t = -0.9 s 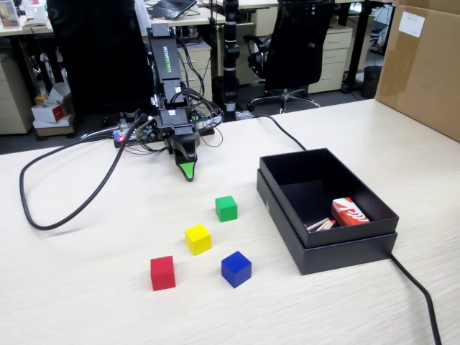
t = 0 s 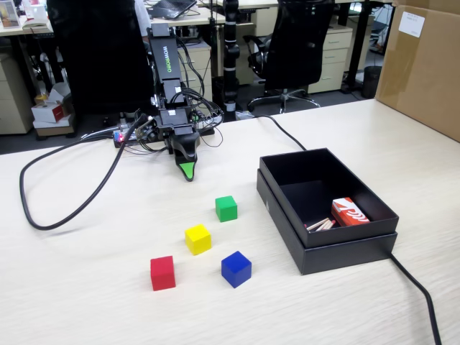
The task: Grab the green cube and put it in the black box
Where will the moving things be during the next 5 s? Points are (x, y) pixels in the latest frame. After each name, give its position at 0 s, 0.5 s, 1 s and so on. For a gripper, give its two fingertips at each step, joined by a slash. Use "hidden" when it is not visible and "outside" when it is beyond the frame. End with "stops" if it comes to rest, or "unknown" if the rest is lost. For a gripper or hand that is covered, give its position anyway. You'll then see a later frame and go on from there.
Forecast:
green cube: (226, 208) (226, 208) (226, 208) (226, 208) (226, 208) (226, 208) (226, 208) (225, 197) (224, 182) (264, 159) (294, 169)
black robot gripper: (190, 180)/(193, 159) (190, 180)/(193, 159) (190, 180)/(193, 159) (191, 180)/(194, 159) (192, 179)/(196, 162) (209, 173)/(217, 169) (223, 196)/(235, 201) (224, 193)/(235, 200) (223, 181)/(231, 190) (261, 163)/(272, 166) (290, 177)/(303, 177)

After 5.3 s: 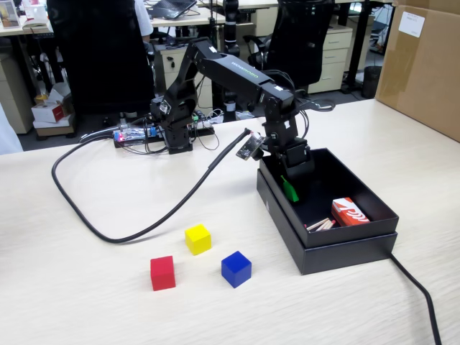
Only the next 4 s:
black robot gripper: (294, 201)/(306, 201) (291, 179)/(314, 177) (243, 174)/(258, 171) (196, 169)/(202, 164) (189, 177)/(194, 162) stops

